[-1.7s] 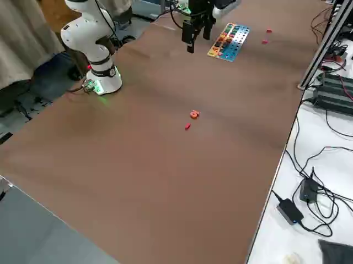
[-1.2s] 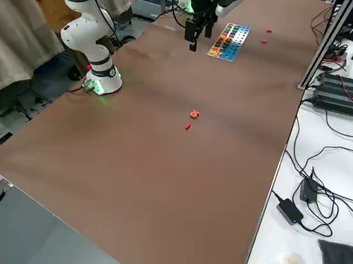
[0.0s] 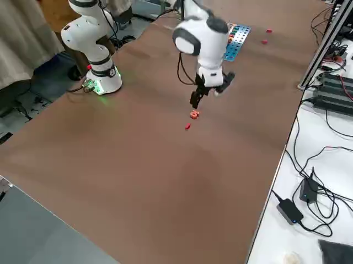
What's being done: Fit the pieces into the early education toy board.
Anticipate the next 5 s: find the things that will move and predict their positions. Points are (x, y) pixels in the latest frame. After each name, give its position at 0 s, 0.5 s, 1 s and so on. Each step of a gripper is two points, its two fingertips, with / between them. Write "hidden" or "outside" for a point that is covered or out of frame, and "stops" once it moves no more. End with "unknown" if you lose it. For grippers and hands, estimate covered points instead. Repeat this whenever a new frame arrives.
blue number puzzle board: (229, 42) (229, 42) (229, 42) (229, 42) (227, 47) (225, 52) (222, 57) (217, 64) (214, 68) (213, 71) (212, 72)
left gripper: (195, 108)/(192, 103) (197, 115)/(195, 110) (198, 120)/(196, 116) (193, 120)/(191, 117) (193, 119)/(191, 115) stops
right gripper: outside outside (240, 23)/(241, 21) (240, 26)/(241, 24) (238, 30)/(239, 29) (236, 35)/(237, 33) (234, 40)/(235, 38) (230, 45)/(232, 43) (229, 48)/(230, 47) (228, 51)/(229, 50) (239, 44)/(240, 41)

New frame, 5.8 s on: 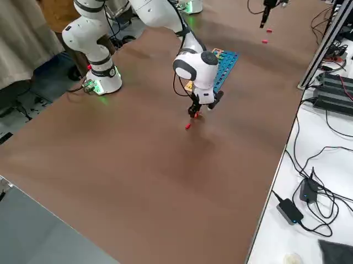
right gripper: (261, 28)/(263, 24) (262, 32)/(264, 29) (262, 37)/(264, 33) (263, 41)/(265, 38) stops

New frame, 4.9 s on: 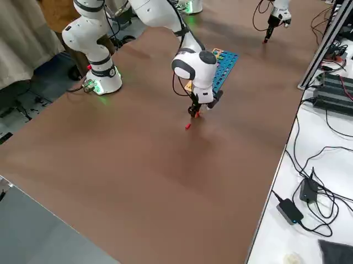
orange number three piece: (195, 114) (195, 113) (200, 104) (204, 96) (208, 88) (209, 84) (208, 83) (207, 82) (206, 83) stops
left gripper: (193, 117)/(191, 112) (192, 116)/(191, 111) (197, 107)/(196, 102) (202, 98)/(201, 93) (206, 90)/(205, 86) (207, 86)/(206, 81) (206, 85)/(205, 81) (206, 85)/(205, 80) (204, 85)/(203, 81) stops
right gripper: (265, 43)/(266, 40) (262, 40)/(263, 37) (247, 42)/(248, 39) (232, 45)/(233, 42) (222, 47)/(223, 44) (220, 48)/(221, 45) (219, 48)/(220, 46) stops

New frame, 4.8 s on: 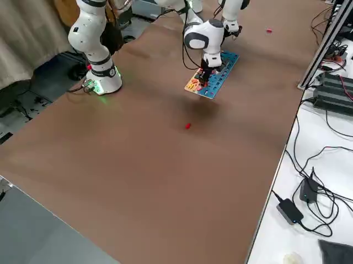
left gripper: (202, 86)/(201, 81) (201, 86)/(200, 81) (200, 86)/(200, 81) (200, 86)/(200, 81) (200, 86)/(200, 81) (201, 84)/(199, 80) (201, 87)/(199, 82) (201, 92)/(199, 87) (196, 104)/(192, 99) (189, 118)/(184, 113) (188, 124)/(182, 118)
right gripper: (218, 50)/(220, 47) (218, 51)/(219, 48) (218, 51)/(219, 48) (218, 51)/(219, 49) (219, 52)/(220, 49) (219, 52)/(220, 49) (220, 52)/(221, 49) (220, 52)/(222, 49) (220, 52)/(221, 49) (219, 52)/(220, 48) (227, 48)/(228, 44)

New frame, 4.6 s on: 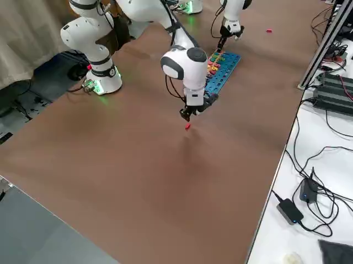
left gripper: (188, 121)/(183, 116) (188, 124)/(182, 119) (187, 128)/(182, 122) (187, 130)/(181, 124) (187, 130)/(181, 124) (186, 130)/(180, 124) (186, 130)/(181, 124) (186, 129)/(181, 125) (186, 128)/(182, 123) (186, 126)/(182, 122) (186, 125)/(182, 120)
right gripper: (218, 52)/(220, 48) (229, 47)/(230, 43) (239, 41)/(241, 37) (254, 33)/(256, 29) (264, 29)/(265, 25) (268, 28)/(269, 24) (269, 29)/(270, 25) (268, 31)/(270, 28) (266, 32)/(268, 29) (264, 33)/(265, 30) (261, 34)/(263, 31)

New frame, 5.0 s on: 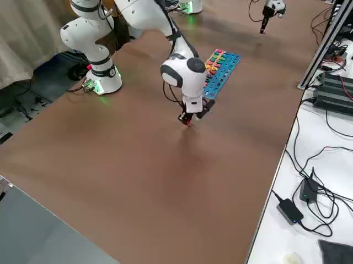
red bar piece: (188, 122) (197, 105) (204, 93) (206, 89) stops
small pink piece: (263, 32) (247, 39) (237, 47) (231, 50) (229, 51) (226, 52) stops
left gripper: (186, 125)/(182, 120) (195, 108)/(191, 103) (202, 96)/(199, 91) (205, 92)/(201, 87) stops
right gripper: (261, 34)/(263, 31) (246, 40)/(247, 38) (235, 48)/(236, 45) (229, 51)/(230, 49) (227, 52)/(228, 50) (224, 53)/(225, 51) stops

